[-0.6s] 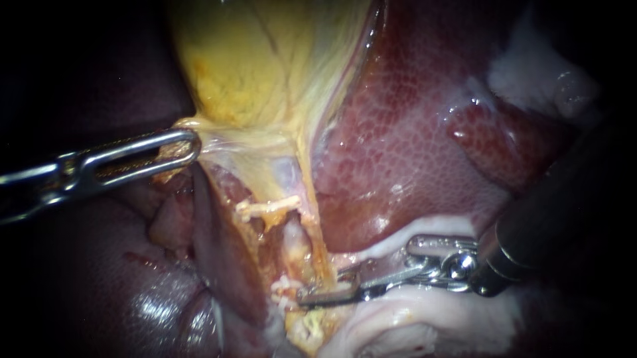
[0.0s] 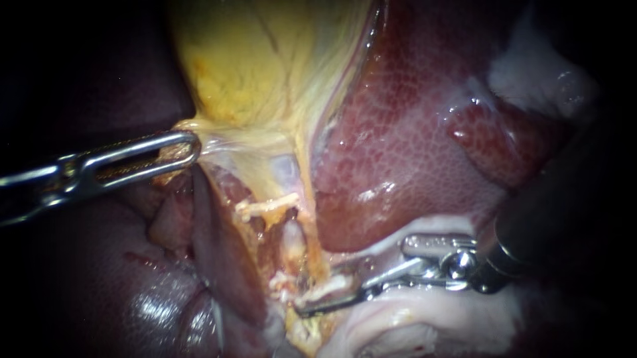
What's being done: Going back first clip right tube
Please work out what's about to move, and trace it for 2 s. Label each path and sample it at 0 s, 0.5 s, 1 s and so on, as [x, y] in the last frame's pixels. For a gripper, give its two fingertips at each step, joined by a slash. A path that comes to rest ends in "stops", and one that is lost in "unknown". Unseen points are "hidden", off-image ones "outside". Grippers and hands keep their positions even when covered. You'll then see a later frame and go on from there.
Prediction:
white surgical clip: [323, 289] [325, 277] [327, 274] [328, 275] [332, 276]
yellow gallbladder: [271, 75] [272, 76] [273, 77] [278, 80] [297, 83]
left gripper: [198, 144]/[193, 151] [200, 146]/[194, 153] [200, 148]/[195, 155] [214, 156]/[207, 163] [279, 165]/[271, 173]
right gripper: [297, 310]/[309, 271] [299, 303]/[295, 251] [359, 260]/[353, 202] [400, 229]/[391, 166] [394, 236]/[387, 174]

